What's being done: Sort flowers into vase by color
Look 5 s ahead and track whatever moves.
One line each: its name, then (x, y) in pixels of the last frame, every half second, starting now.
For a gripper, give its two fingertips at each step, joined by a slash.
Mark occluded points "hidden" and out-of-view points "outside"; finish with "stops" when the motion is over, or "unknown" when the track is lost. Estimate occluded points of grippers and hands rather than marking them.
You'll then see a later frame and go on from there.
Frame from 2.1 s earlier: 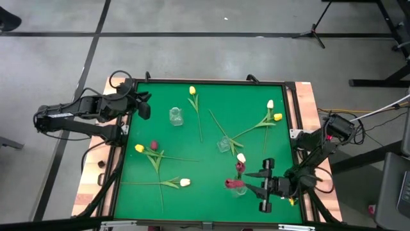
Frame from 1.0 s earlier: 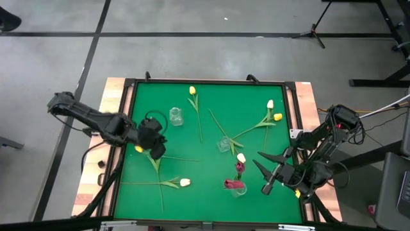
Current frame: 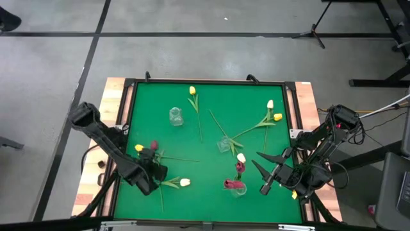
red tulip: (158, 169) (158, 169) (158, 170) (159, 172) (158, 171) (162, 161) (168, 148) (175, 134) (186, 121) (198, 112) (215, 108)
yellow tulip: (160, 155) (160, 155) (160, 156) (160, 157) (161, 157) (174, 154) (181, 147) (186, 137) (191, 127) (194, 128) (196, 136)
robot's left gripper: (153, 166)/(156, 167) (154, 164)/(157, 165) (154, 166)/(159, 167) (156, 169)/(161, 170) (157, 167)/(160, 167) (163, 158)/(163, 158) (170, 147)/(170, 147) (174, 132)/(174, 132) (182, 119)/(182, 119) (187, 104)/(187, 104) (216, 112)/(216, 113)
robot's right gripper: (252, 160)/(257, 153) (251, 162)/(256, 155) (251, 163)/(255, 156) (251, 163)/(255, 156) (251, 163)/(255, 156) (251, 163)/(255, 156) (251, 163)/(255, 156) (251, 162)/(255, 155) (251, 162)/(255, 155) (252, 161)/(256, 154) (256, 144)/(260, 136)

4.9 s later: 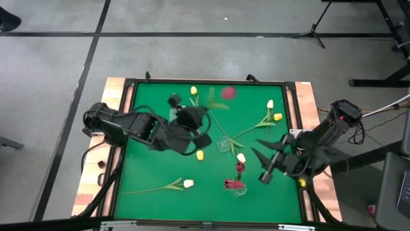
red tulip: (208, 107) (237, 112) (245, 113) (247, 115) (249, 118) (249, 118) (249, 119) (250, 120) (251, 118) (260, 115) (279, 123)
robot's left gripper: (206, 107)/(207, 108) (233, 112)/(233, 112) (240, 116)/(240, 116) (247, 118)/(247, 119) (247, 122)/(247, 122) (246, 121)/(246, 122) (246, 121)/(246, 122) (246, 124)/(246, 124) (246, 124)/(246, 124) (240, 116)/(241, 121) (216, 132)/(216, 139)
robot's right gripper: (252, 148)/(257, 140) (254, 135)/(259, 127) (242, 131)/(245, 123) (244, 136)/(245, 128) (238, 129)/(239, 122) (243, 132)/(244, 124) (236, 136)/(237, 128) (234, 132)/(234, 125) (234, 128)/(234, 127) (241, 119)/(241, 119) (263, 135)/(263, 135)

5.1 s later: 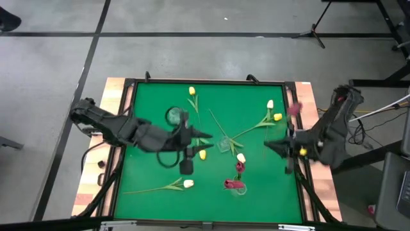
red tulip: (283, 125) (277, 146) (271, 164) (267, 168) (258, 179) (254, 179) stops
robot's left gripper: (212, 138)/(213, 145) (198, 157)/(199, 165) (181, 146)/(182, 152) (181, 145)/(181, 151) (181, 145)/(181, 151) (178, 139)/(179, 145) (173, 129)/(175, 135) (171, 129)/(174, 134) (172, 131)/(174, 136) (172, 131)/(174, 136) (175, 136)/(177, 141)
robot's right gripper: (265, 144)/(265, 144) (260, 172)/(260, 172) (254, 178)/(254, 178) (250, 180)/(250, 179) (249, 181)/(250, 178) (246, 181)/(247, 177) (242, 183)/(243, 173) (246, 179)/(247, 169) (251, 181)/(251, 171) (260, 185)/(259, 176) (262, 155)/(266, 150)

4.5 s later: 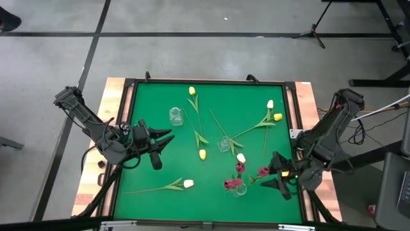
yellow tulip: (261, 124) (261, 124) (261, 124) (261, 124) (261, 124) (261, 124) (261, 124) (261, 124) (263, 123) (261, 110) (254, 98)
white tulip: (229, 140) (229, 140) (229, 140) (229, 140) (229, 140) (229, 140) (229, 139) (229, 137) (226, 132) stops
robot's left gripper: (172, 131)/(174, 136) (175, 136)/(177, 141) (178, 138)/(180, 142) (179, 137)/(181, 141) (178, 135)/(180, 139) (178, 135)/(180, 139) (178, 134)/(180, 138) (178, 134)/(180, 138) (178, 134)/(180, 138) (178, 133)/(181, 137) (185, 125)/(186, 129)
robot's right gripper: (260, 185)/(259, 176) (262, 155)/(266, 150) (259, 140)/(266, 135) (258, 129)/(260, 121) (257, 125)/(259, 117) (254, 125)/(255, 117) (255, 128)/(255, 121) (254, 127)/(254, 121) (257, 122)/(257, 122) (254, 108)/(254, 108) (250, 93)/(250, 92)

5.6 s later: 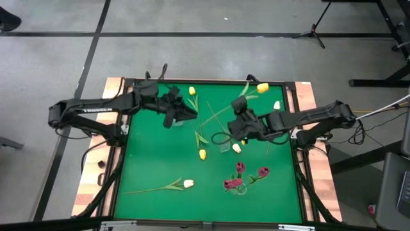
yellow tulip: (238, 100) (225, 105) (216, 108) (213, 110) (211, 112) (207, 116) (205, 118) (205, 118) (205, 116) (205, 106) (195, 85)
robot's left gripper: (197, 115)/(196, 117) (199, 112)/(196, 113) (199, 112)/(197, 113) (200, 124)/(198, 125) (200, 124)/(198, 124) (198, 131)/(196, 132) (198, 139)/(196, 139) (199, 142)/(198, 142) (200, 141)/(200, 141) (206, 130)/(206, 130) (208, 113)/(208, 113)
robot's right gripper: (233, 103)/(233, 103) (221, 108)/(221, 108) (210, 113)/(210, 113) (208, 114)/(208, 113) (207, 118)/(207, 117) (202, 122)/(201, 122) (200, 124)/(200, 124) (201, 125)/(200, 125) (201, 125)/(200, 125) (205, 122)/(203, 117) (221, 110)/(222, 101)

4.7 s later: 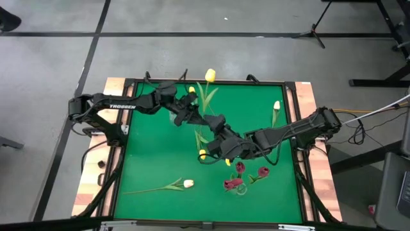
yellow tulip: (205, 101) (189, 74) (154, 77) (153, 85) (155, 89) (157, 91) (161, 99) (163, 96) stops
robot's left gripper: (207, 125)/(207, 125) (201, 97)/(201, 97) (172, 89)/(172, 89) (170, 97)/(170, 97) (168, 98)/(168, 98) (170, 101)/(171, 101) (169, 102)/(172, 105) (165, 106)/(168, 109) (165, 113)/(167, 116) (162, 116)/(165, 118) (162, 116)/(165, 119)
robot's right gripper: (208, 121)/(205, 115) (237, 106)/(242, 95) (252, 111)/(259, 100) (251, 113)/(259, 101) (251, 115)/(258, 103) (250, 116)/(257, 105) (249, 119)/(256, 107) (249, 120)/(255, 107) (234, 102)/(243, 94) (210, 90)/(218, 86) (199, 96)/(207, 91)

